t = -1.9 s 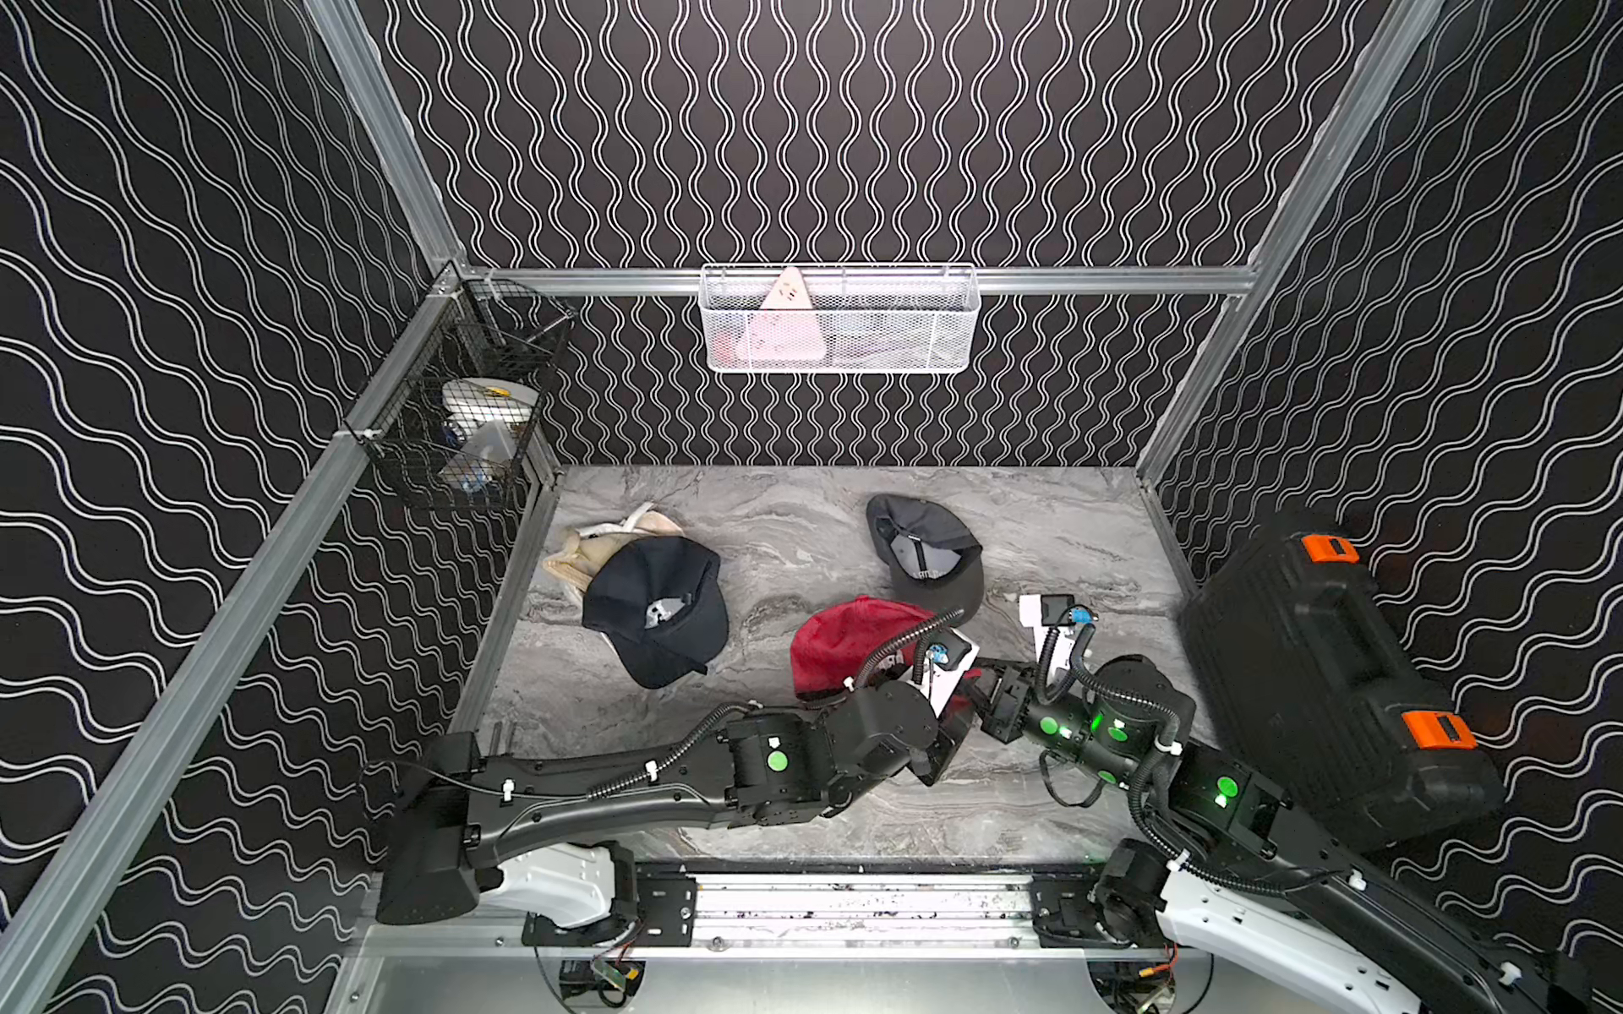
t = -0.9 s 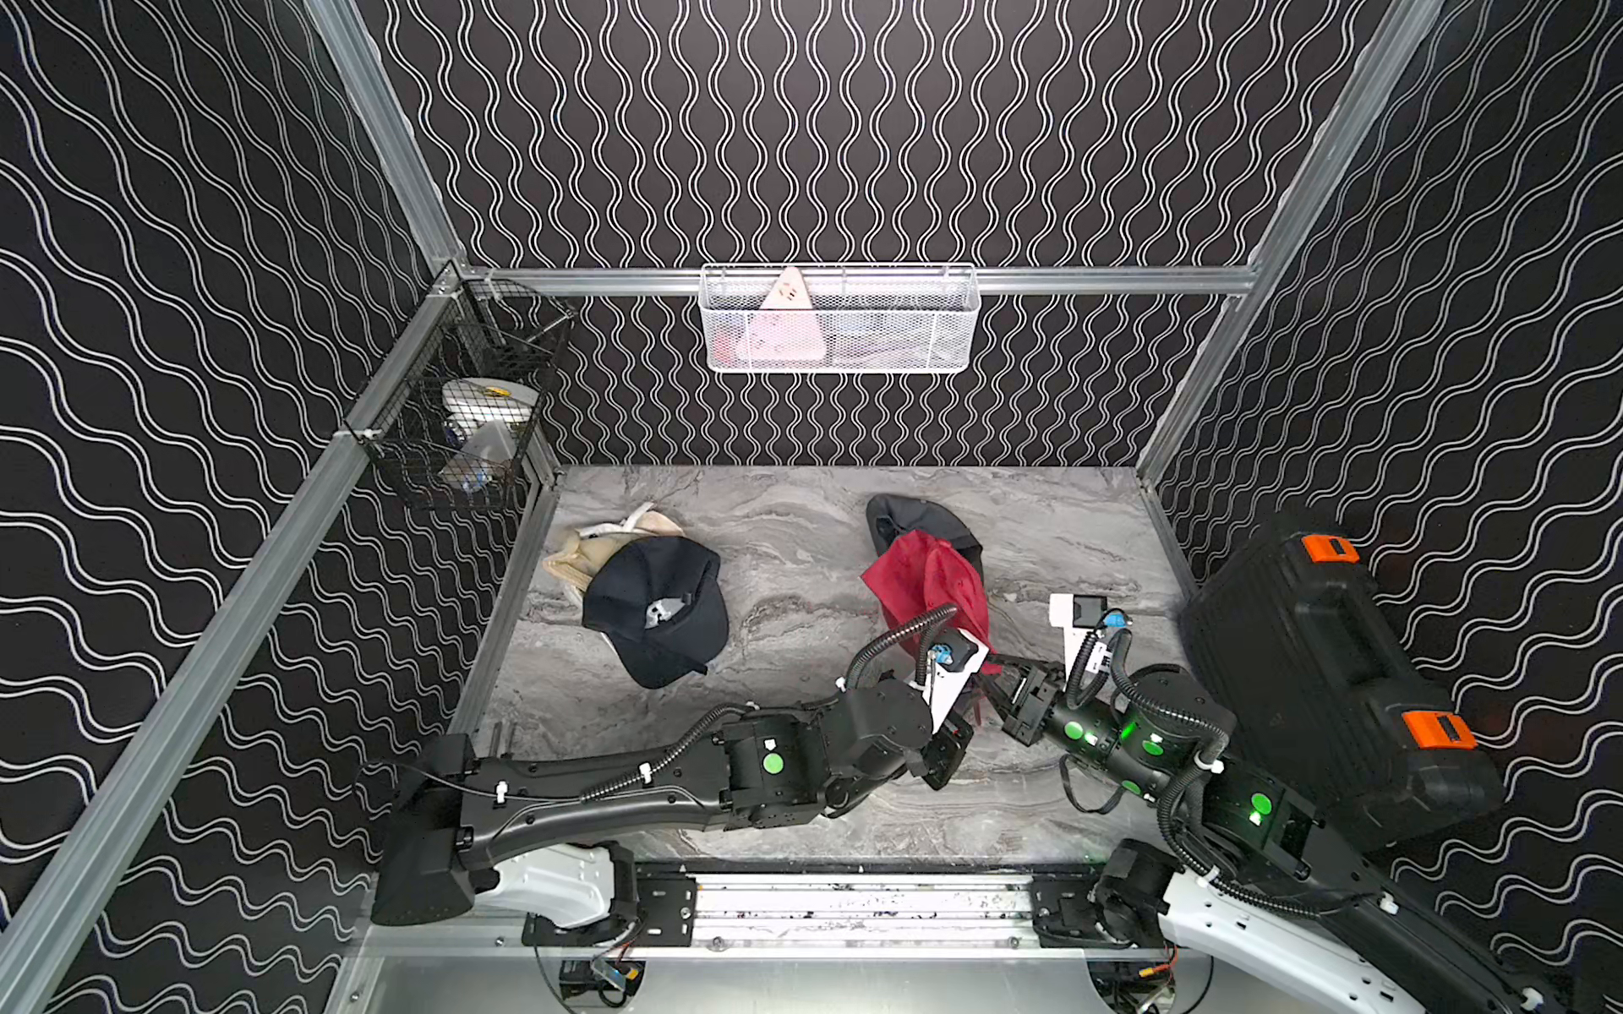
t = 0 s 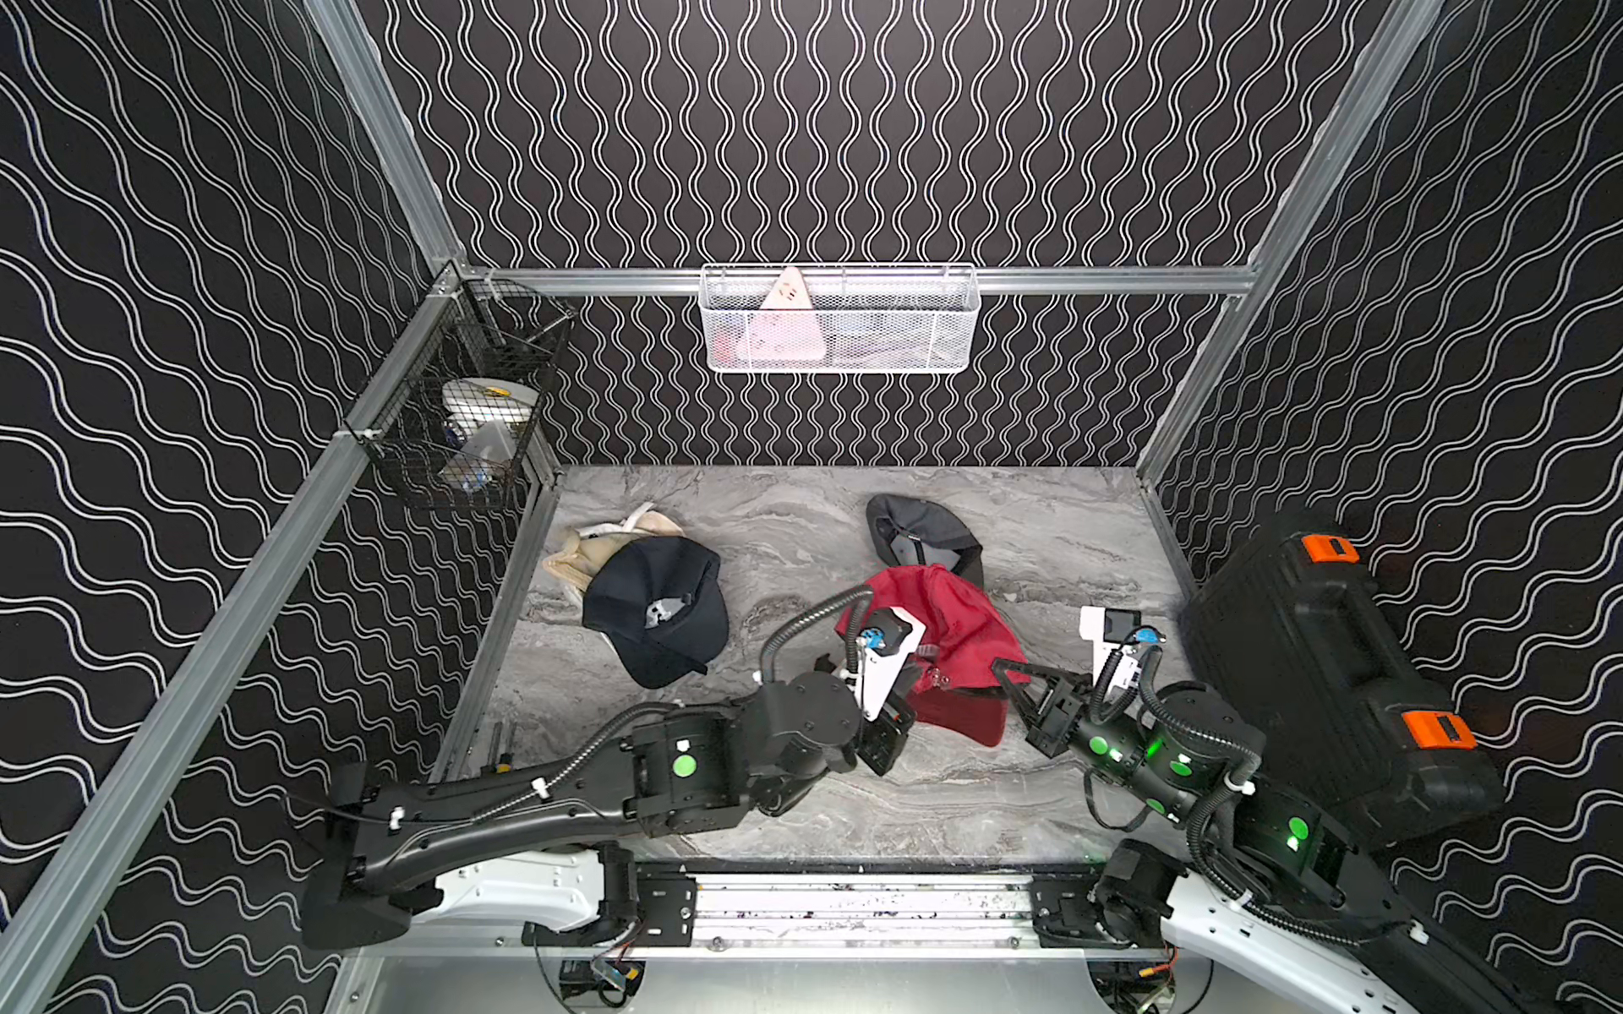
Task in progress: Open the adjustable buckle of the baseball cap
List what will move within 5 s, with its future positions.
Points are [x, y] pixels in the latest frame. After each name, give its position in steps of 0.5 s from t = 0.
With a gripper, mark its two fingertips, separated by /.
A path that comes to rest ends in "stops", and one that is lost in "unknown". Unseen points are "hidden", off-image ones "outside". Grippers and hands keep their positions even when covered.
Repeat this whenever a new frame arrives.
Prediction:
red baseball cap: [933, 649] [941, 662] [875, 747] [880, 730] [882, 730] [893, 748] [904, 766] [907, 765] [906, 751] [908, 735] [914, 722]
robot's left gripper: [918, 669]/[921, 671] [897, 646]/[900, 648] [919, 637]/[922, 640] [928, 633]/[930, 636] [932, 631]/[935, 634] [940, 635]/[942, 637] [949, 639]/[951, 643] [963, 653]/[966, 656] [944, 646]/[960, 665] [910, 655]/[950, 714] [908, 662]/[947, 725]
robot's right gripper: [994, 663]/[995, 662] [988, 672]/[990, 672] [940, 699]/[960, 689] [929, 722]/[950, 692] [930, 701]/[955, 665] [918, 712]/[941, 672] [911, 715]/[935, 665] [906, 699]/[910, 691] [920, 694]/[921, 693] [935, 682]/[936, 680] [938, 674]/[939, 673]

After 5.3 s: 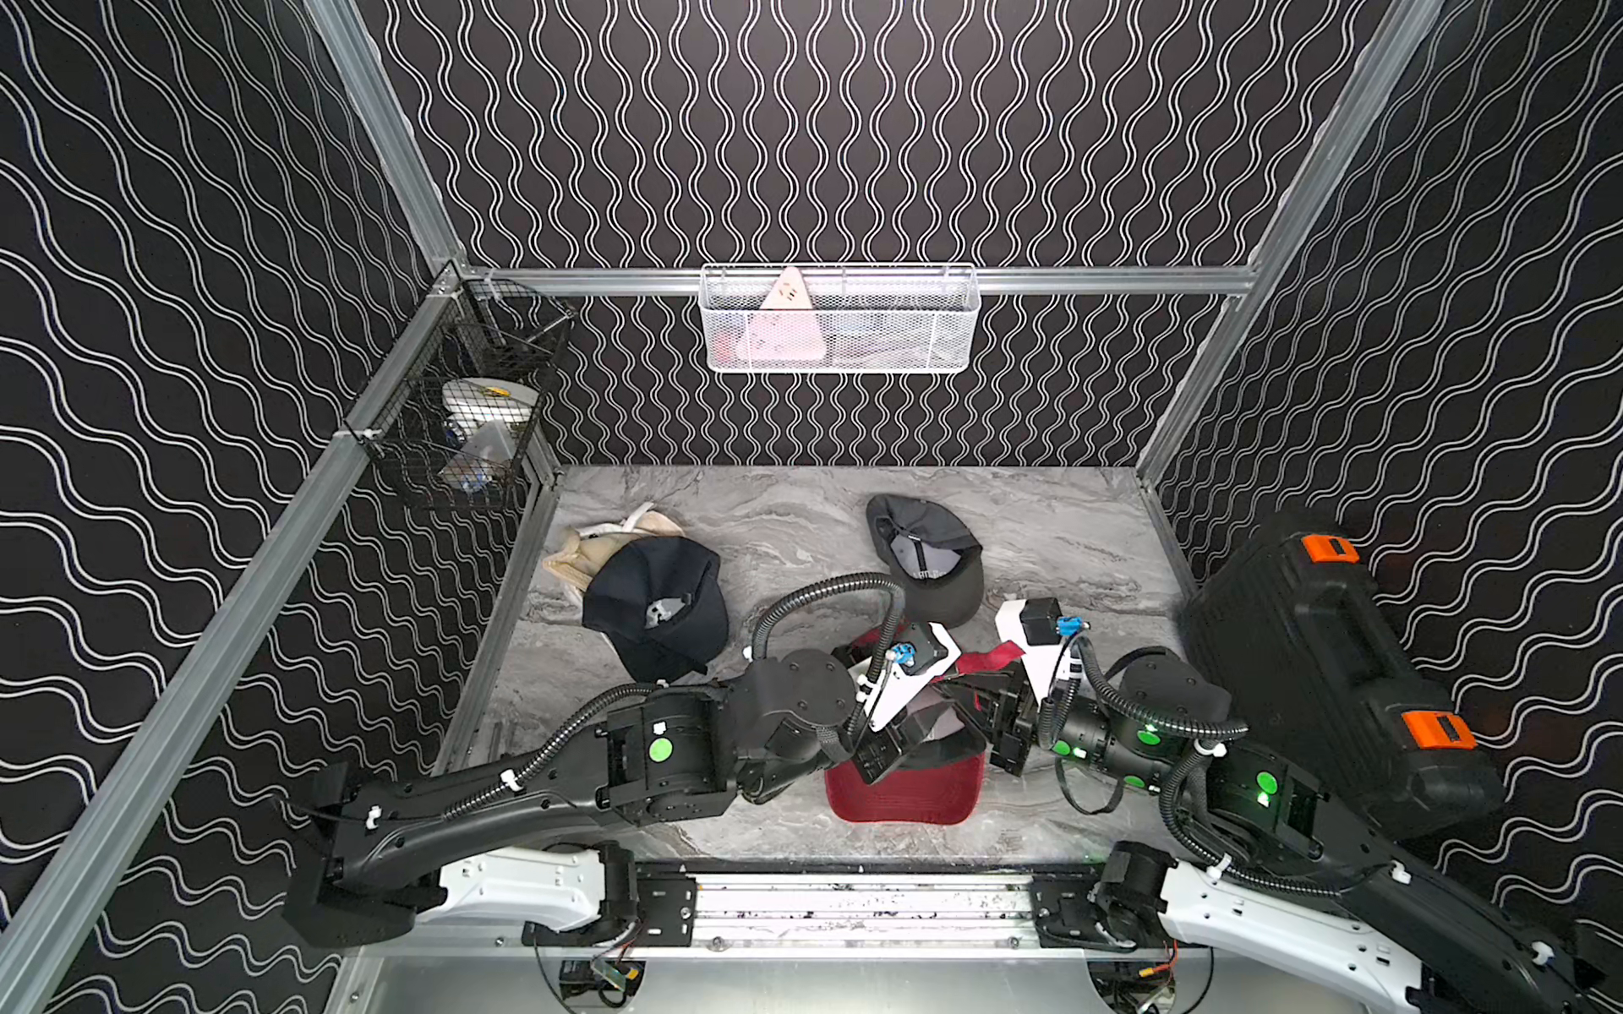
red baseball cap: [908, 730] [913, 712] [919, 722] [928, 729] [947, 722] [951, 720] [956, 712] [951, 720] [913, 738] [900, 740] [847, 710]
robot's left gripper: [922, 662]/[950, 704] [939, 672]/[942, 678] [938, 674]/[941, 678] [927, 679]/[930, 683] [914, 684]/[917, 688] [907, 685]/[909, 689] [900, 685]/[902, 689] [894, 682]/[897, 686] [887, 679]/[889, 683] [891, 670]/[893, 674] [875, 645]/[878, 648]
robot's right gripper: [932, 679]/[933, 678] [935, 681]/[935, 680] [944, 682]/[944, 680] [965, 671]/[966, 670] [985, 664]/[986, 663] [992, 663]/[994, 661] [1005, 660]/[1006, 659] [999, 663]/[1000, 662] [954, 684]/[955, 683] [940, 696]/[950, 689] [949, 703]/[964, 691]

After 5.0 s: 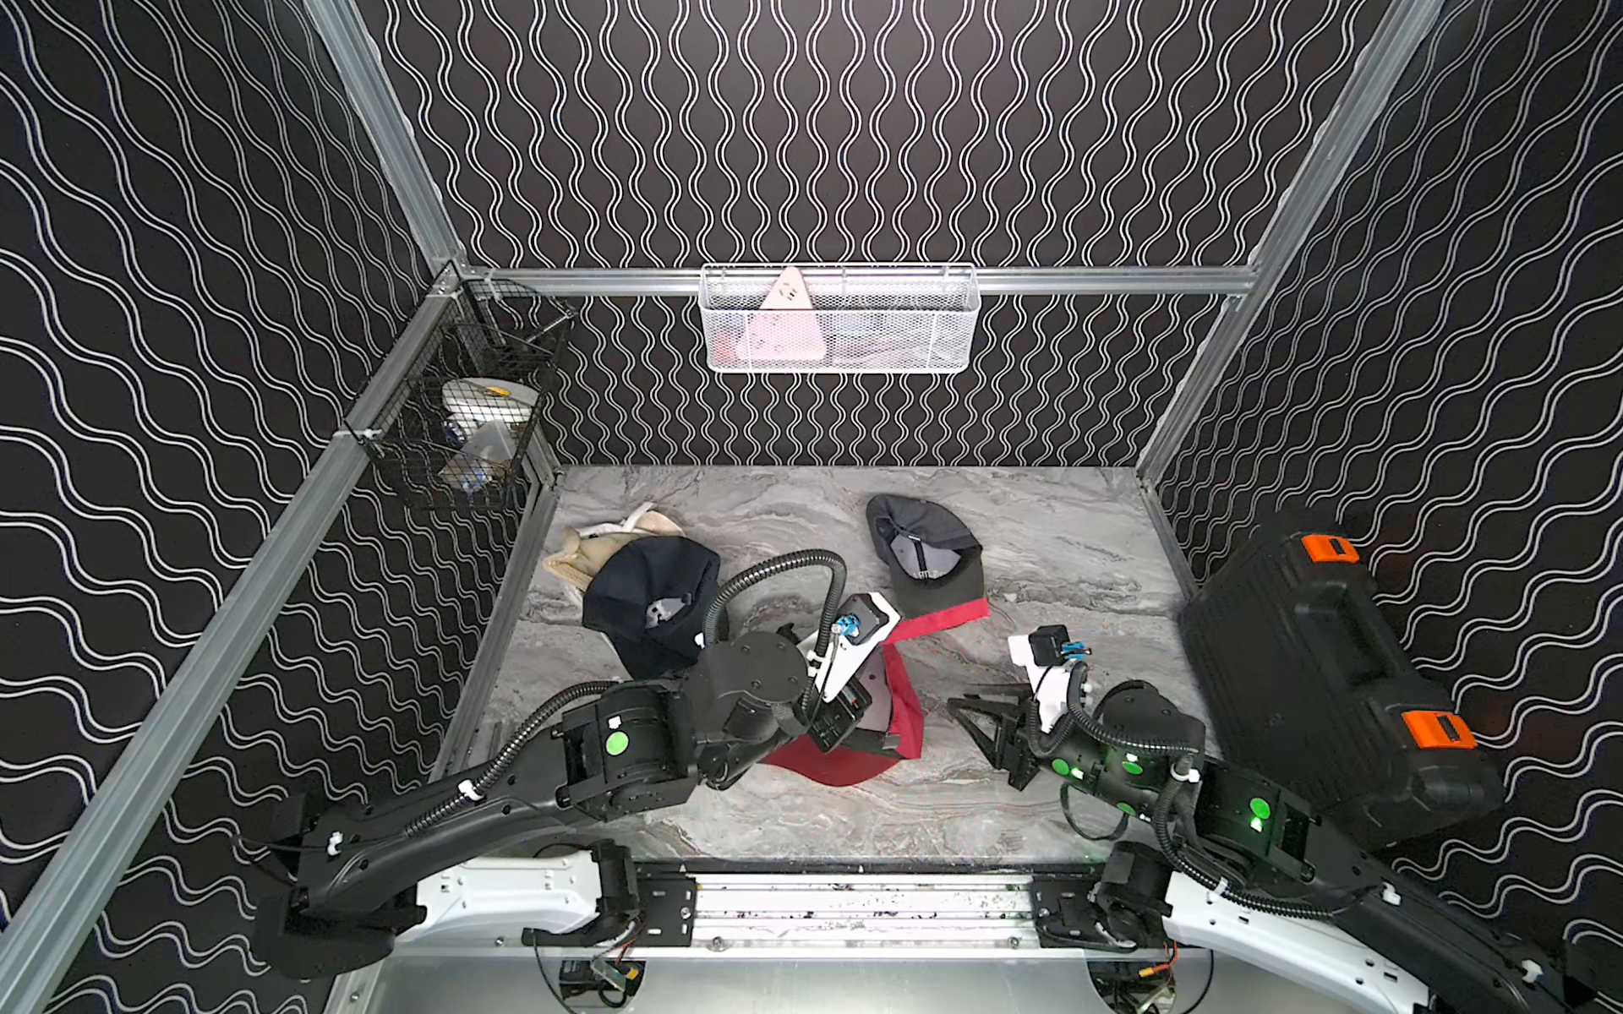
red baseball cap: [847, 710] [857, 687] [833, 640] [831, 611] [759, 564] [711, 553] [676, 562] [665, 574] stops
robot's left gripper: [875, 645]/[878, 648] [849, 605]/[851, 607] [847, 566]/[850, 568] [820, 511]/[824, 513] [747, 456]/[750, 457] [662, 434]/[665, 434] [615, 441]/[618, 440] [592, 470]/[608, 465] [670, 463]/[723, 462] [774, 493]/[822, 502] [841, 545]/[884, 551]
robot's right gripper: [949, 703]/[964, 691] [993, 695]/[1011, 683] [1039, 694]/[1064, 683] stops

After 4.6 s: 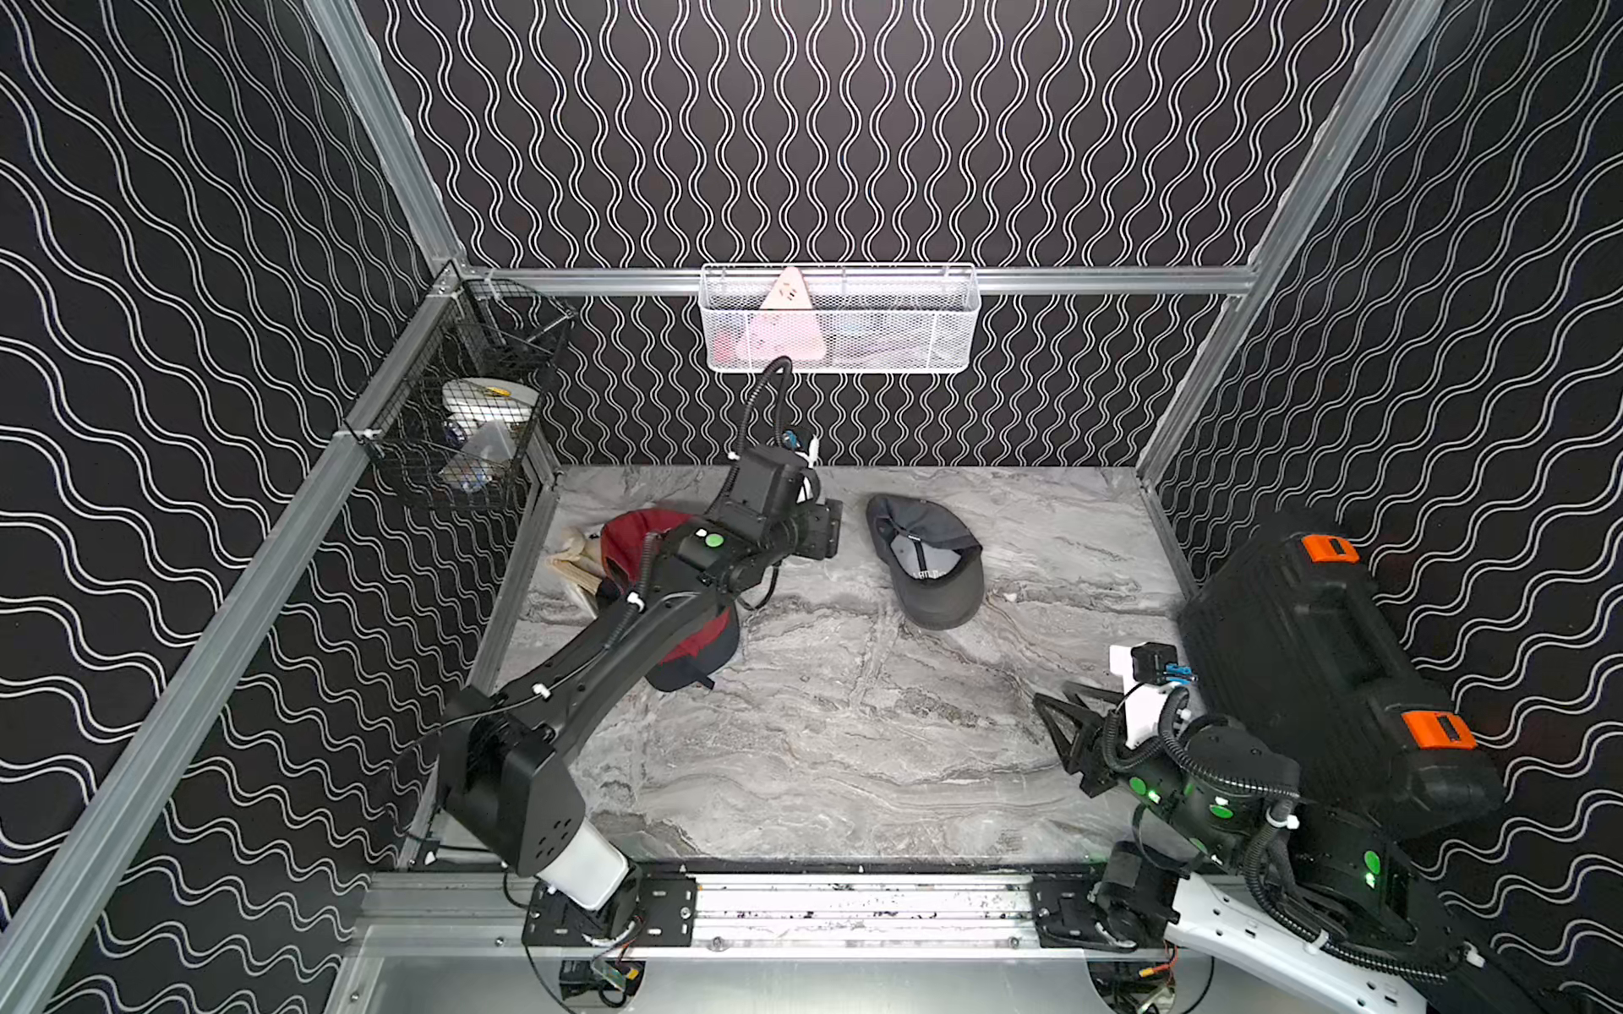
grey baseball cap: [928, 558] [928, 558] [932, 557] [936, 556] [941, 555] [921, 559] [882, 577] [882, 597] [892, 605] [905, 614] [910, 618]
robot's left gripper: [791, 504]/[838, 513] [849, 553]/[891, 559] [864, 577]/[903, 578] [892, 594]/[925, 592] [912, 589]/[916, 588] [890, 591]/[893, 591] [839, 622]/[842, 623] [828, 643]/[831, 644] [837, 654]/[840, 655] [851, 662]/[854, 664] [848, 665]/[851, 667]
robot's right gripper: [1035, 698]/[1062, 687] [1036, 698]/[1063, 687] [1037, 699]/[1064, 688] [1032, 700]/[1060, 689] [1030, 700]/[1058, 689] [1027, 698]/[1058, 687] [1006, 694]/[1042, 681] [929, 666]/[961, 647] [925, 632]/[956, 615] [933, 625]/[957, 612] [970, 608]/[983, 602]

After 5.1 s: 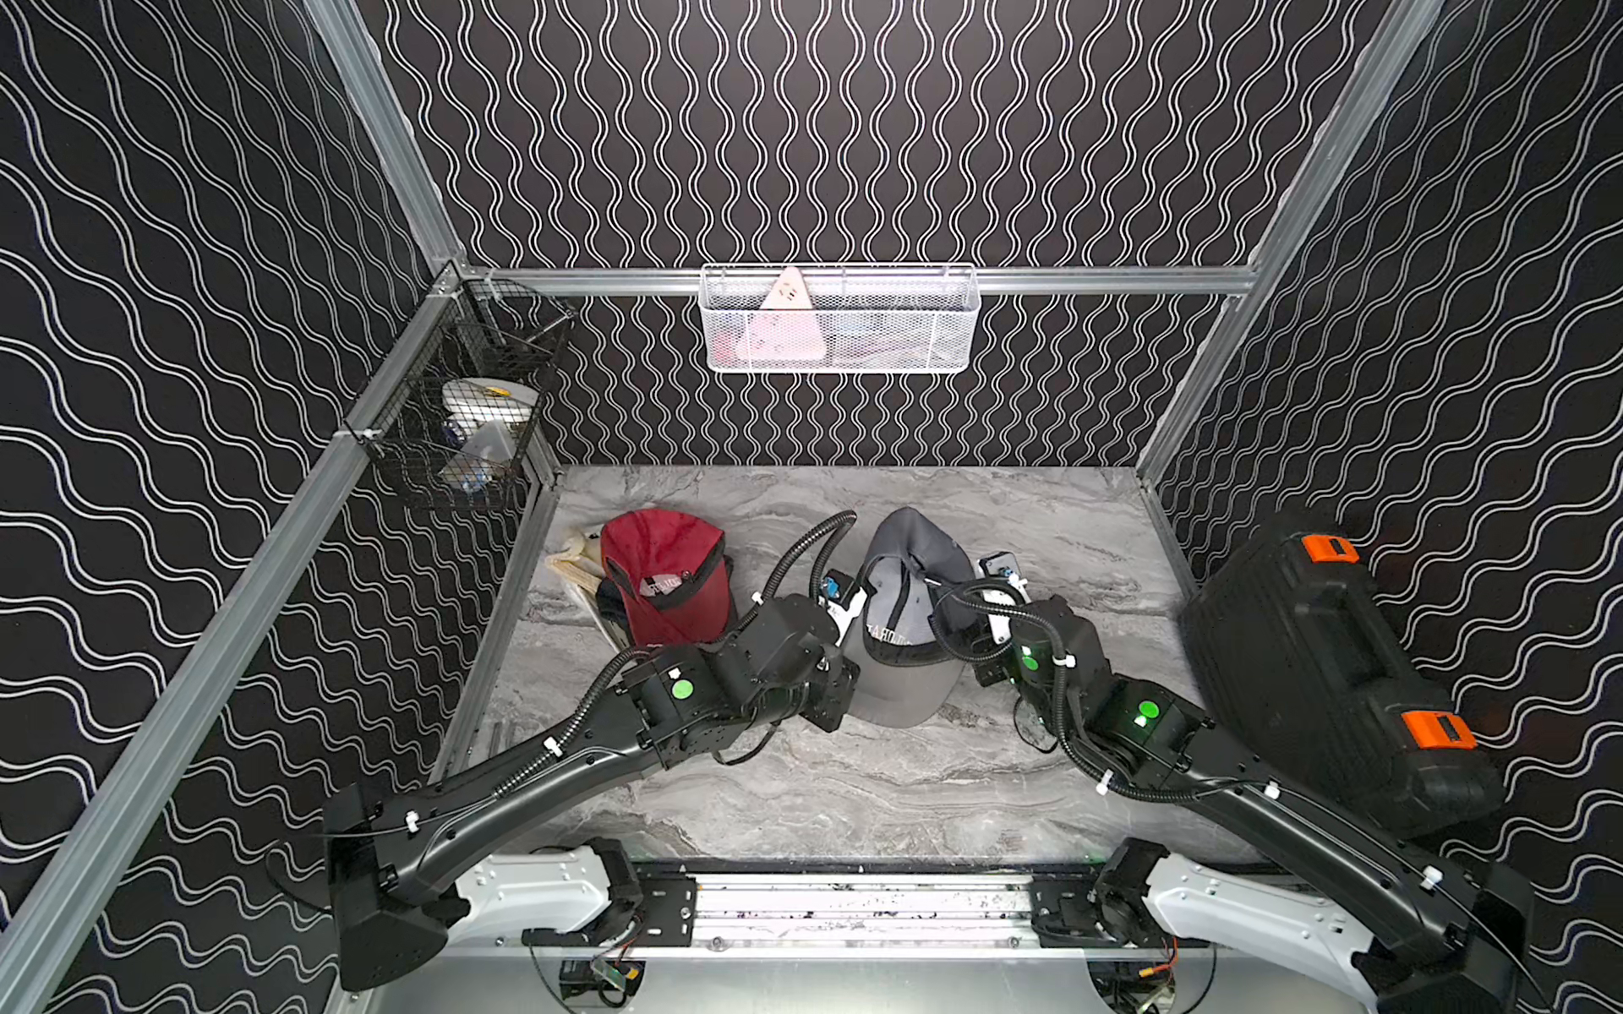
grey baseball cap: [910, 619] [933, 621] [1035, 639] [995, 645] [968, 667] [953, 686] [933, 720] [916, 738] [918, 731] [924, 719] [932, 706]
robot's left gripper: [850, 667]/[853, 669] [861, 678]/[865, 681] [850, 718]/[883, 750] [855, 694]/[888, 731] [868, 668]/[903, 707] [891, 644]/[930, 684] [904, 638]/[948, 679] [908, 625]/[954, 662] [917, 626]/[946, 649] [928, 639]/[930, 641] [919, 653]/[921, 654]
robot's right gripper: [978, 604]/[986, 601] [1022, 598]/[1023, 598] [1061, 594]/[1062, 594] [1051, 596]/[1052, 596] [1031, 610]/[1032, 609] [984, 634]/[985, 633] [952, 660]/[953, 660] [934, 674]/[935, 673] [926, 678]/[926, 677] [932, 671]/[933, 670] [950, 655]/[951, 654]

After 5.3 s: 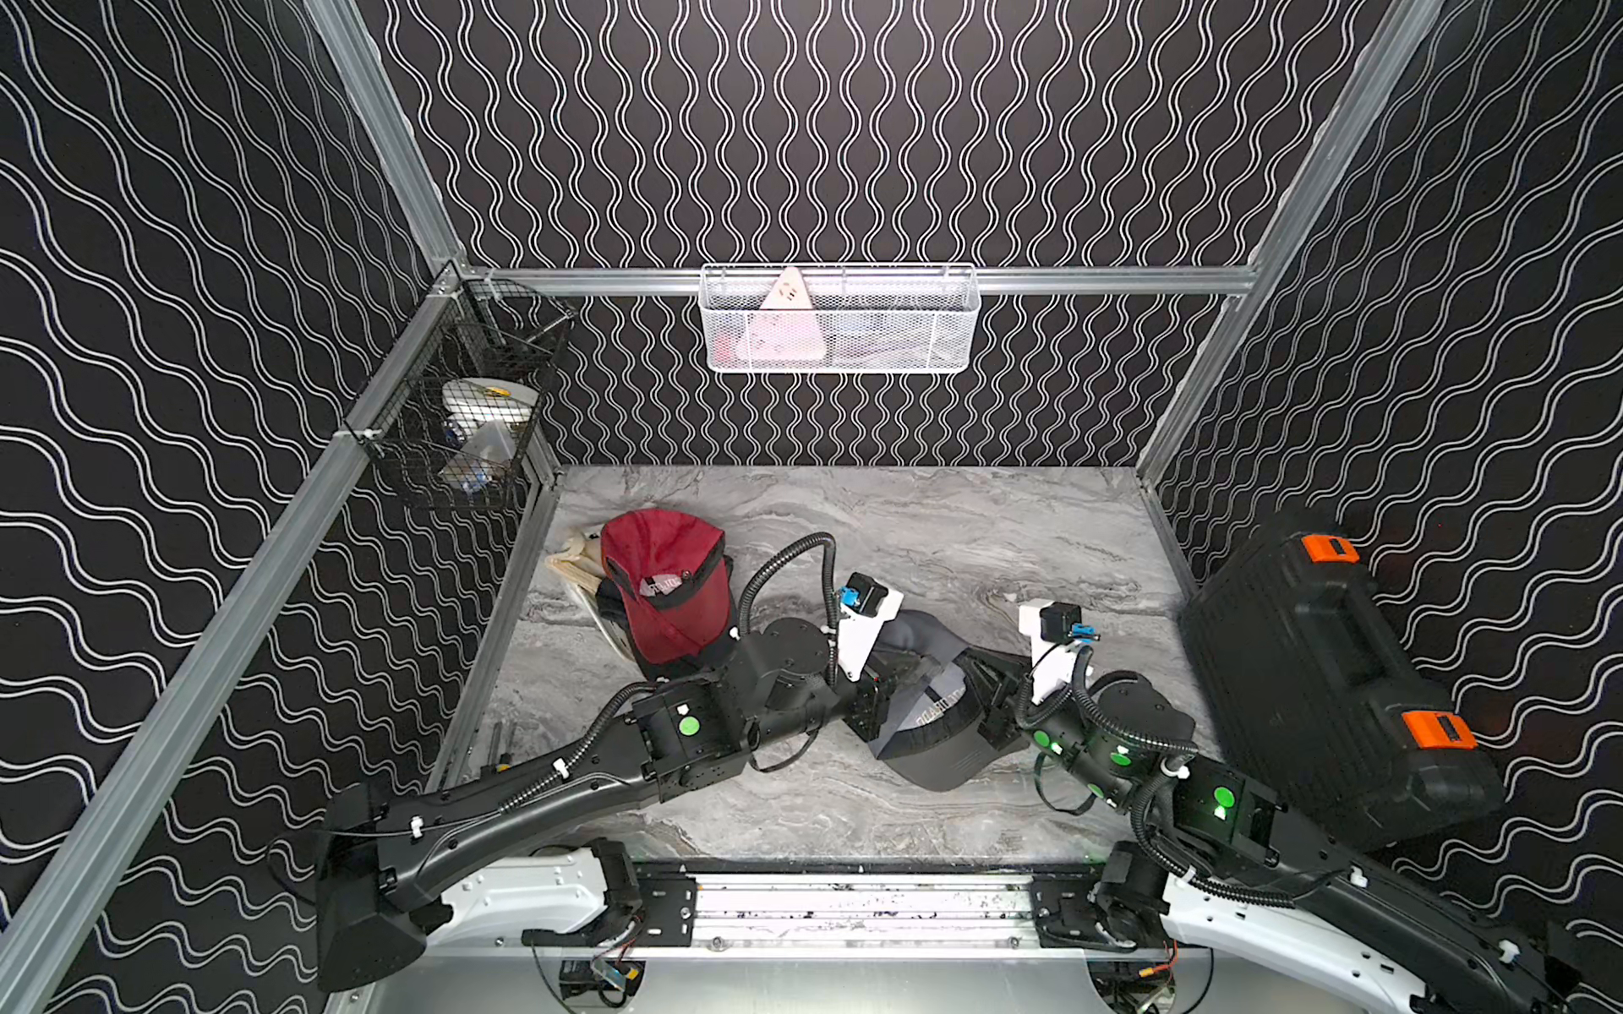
grey baseball cap: [938, 697] [941, 695] [944, 693] [949, 688] [963, 670] [968, 666] [964, 671] [960, 674] [956, 673] stops
robot's left gripper: [915, 659]/[917, 661] [911, 668]/[913, 670] [902, 677]/[904, 678] [891, 679]/[899, 686] [883, 678]/[900, 696] [895, 675]/[930, 713] [908, 646]/[944, 679] [897, 617]/[934, 644] [904, 623]/[938, 649] [912, 618]/[942, 640] [922, 627]/[927, 630]
robot's right gripper: [958, 650]/[959, 649] [968, 646]/[969, 646] [972, 645]/[973, 644] [978, 639]/[979, 639] [997, 608]/[998, 608] [998, 602]/[999, 602] [991, 607]/[992, 608] [983, 612]/[985, 612] stops

